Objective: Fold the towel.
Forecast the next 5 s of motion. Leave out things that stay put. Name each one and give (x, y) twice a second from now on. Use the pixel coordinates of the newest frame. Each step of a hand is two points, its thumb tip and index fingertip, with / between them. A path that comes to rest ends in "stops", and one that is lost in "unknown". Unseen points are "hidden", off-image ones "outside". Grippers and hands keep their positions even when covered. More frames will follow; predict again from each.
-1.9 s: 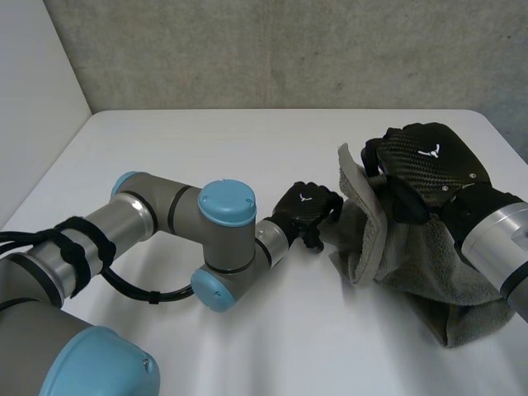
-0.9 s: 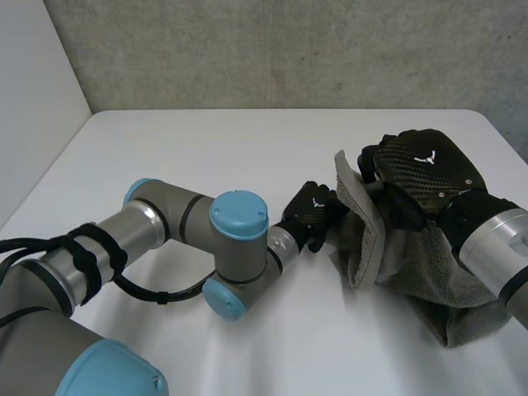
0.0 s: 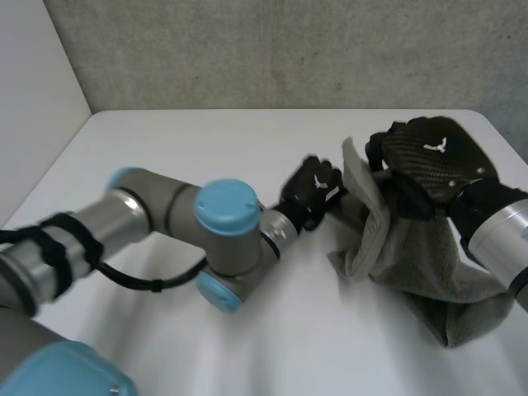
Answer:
grey towel: (411, 249) (332, 161) (276, 224) (294, 243) (299, 250) (286, 220) (269, 171) (251, 121) (282, 195) (276, 153) (278, 172)
left robot hand: (320, 219)/(342, 198) (222, 111)/(238, 82) (188, 172)/(207, 144) (207, 209)/(237, 157) (220, 227)/(258, 177) (206, 200)/(241, 162) (176, 154)/(200, 121) (146, 107)/(160, 81) (154, 238)/(173, 215) (69, 128)/(87, 91) (121, 132)/(137, 107)
right robot hand: (391, 178)/(375, 167) (379, 74)/(373, 45) (365, 190)/(351, 178) (383, 194)/(356, 134) (384, 209)/(359, 162) (381, 191)/(362, 165) (384, 146)/(365, 120) (387, 101)/(368, 74) (406, 235)/(388, 211) (478, 132)/(460, 102) (413, 131)/(396, 108)

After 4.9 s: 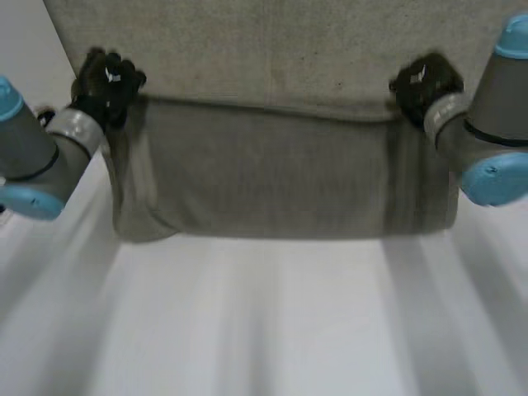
grey towel: (279, 169) (276, 185) (278, 203) (281, 210) (284, 210) (286, 209) (286, 209) (286, 208) (367, 222) (309, 221) (308, 221)
left robot hand: (124, 118)/(139, 93) (112, 187)/(128, 161) (83, 217)/(100, 187) (108, 193)/(125, 166) (144, 180)/(164, 147) (153, 185)/(179, 124) (152, 210)/(175, 133) (151, 242)/(172, 158) (141, 233)/(160, 147) (148, 221)/(167, 134) (187, 205)/(212, 114)
right robot hand: (410, 117)/(394, 95) (423, 187)/(404, 162) (450, 224)/(429, 194) (437, 208)/(418, 181) (417, 197)/(399, 166) (422, 203)/(400, 153) (431, 250)/(408, 193) (440, 243)/(427, 215) outside (249, 229)/(230, 201) (350, 214)/(323, 141)

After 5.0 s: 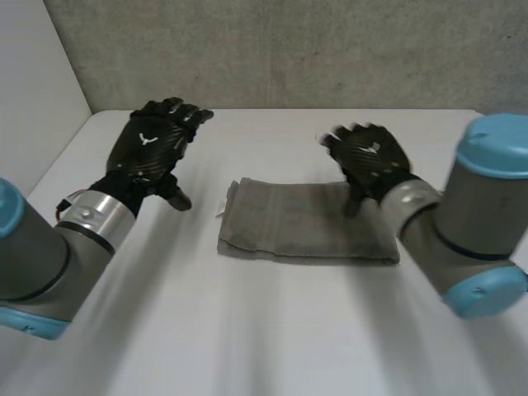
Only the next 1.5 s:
grey towel: (308, 221) (299, 220) (289, 219) (282, 219)
left robot hand: (187, 205)/(212, 114) (186, 197)/(209, 104) (185, 190)/(205, 93) (184, 183)/(202, 85)
right robot hand: (350, 214)/(323, 141) (310, 229)/(286, 175) (270, 245)/(249, 209) (238, 257)/(219, 236)

